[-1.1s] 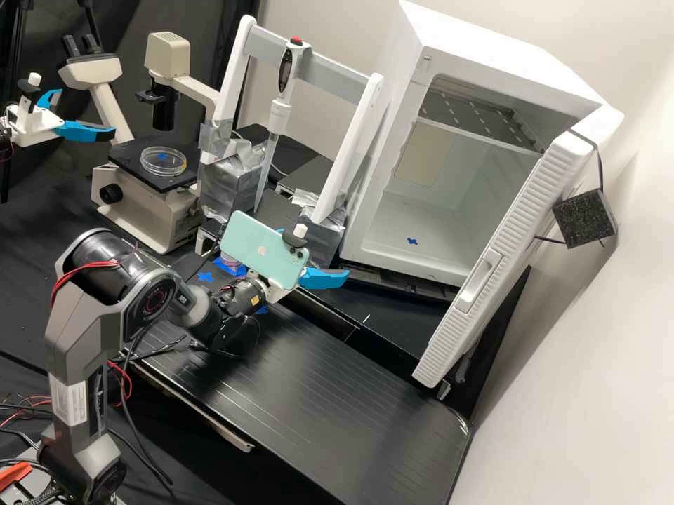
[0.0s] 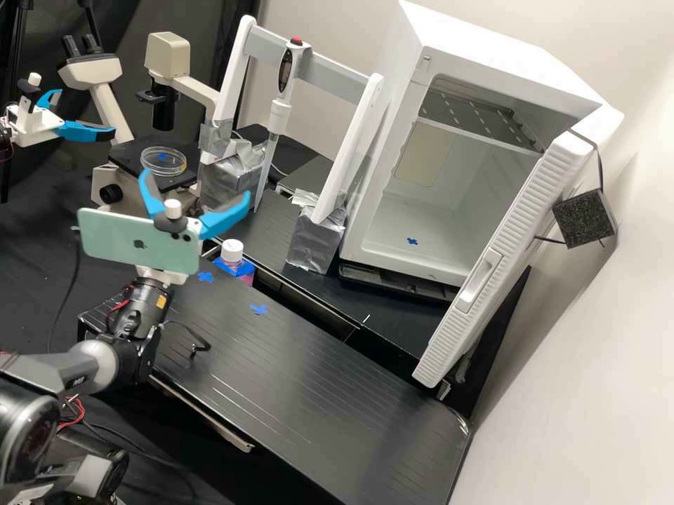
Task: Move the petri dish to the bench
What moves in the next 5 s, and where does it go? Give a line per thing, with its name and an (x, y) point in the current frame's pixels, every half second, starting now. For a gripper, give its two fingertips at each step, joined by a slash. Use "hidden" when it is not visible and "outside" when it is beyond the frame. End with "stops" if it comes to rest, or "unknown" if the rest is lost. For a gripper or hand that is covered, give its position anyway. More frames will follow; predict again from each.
robot's right gripper: (237, 191)/(154, 173) (156, 129)/(70, 132) (162, 134)/(87, 134) (182, 140)/(112, 127) (195, 145)/(128, 131) (196, 162)/(131, 148) (202, 167)/(139, 150) (204, 166)/(140, 154) (195, 164)/(152, 155) stops

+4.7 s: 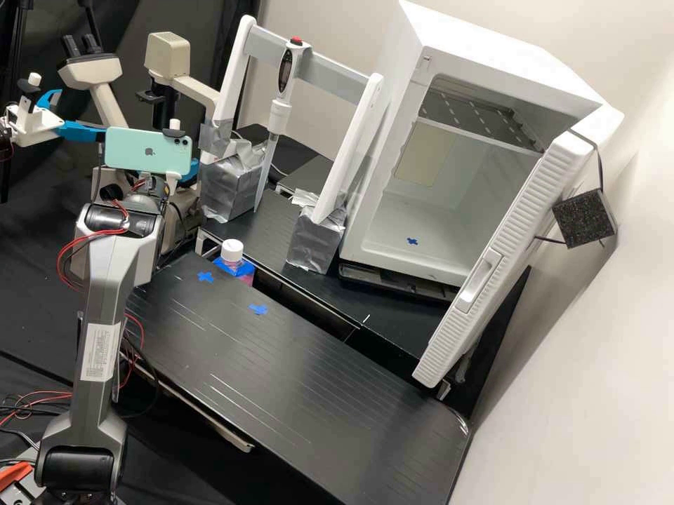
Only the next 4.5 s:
clear petri dish: hidden hidden hidden hidden (170, 203) (228, 256) (252, 279) (256, 293) (258, 302) (259, 303)
robot's right gripper: (194, 165)/(151, 156) (195, 166)/(151, 157) (189, 164)/(144, 153) (175, 163)/(124, 154) (192, 201)/(137, 189) (256, 267)/(209, 247) (287, 294)/(244, 266) (286, 316)/(244, 290) (291, 323)/(229, 286) (291, 321)/(228, 283)

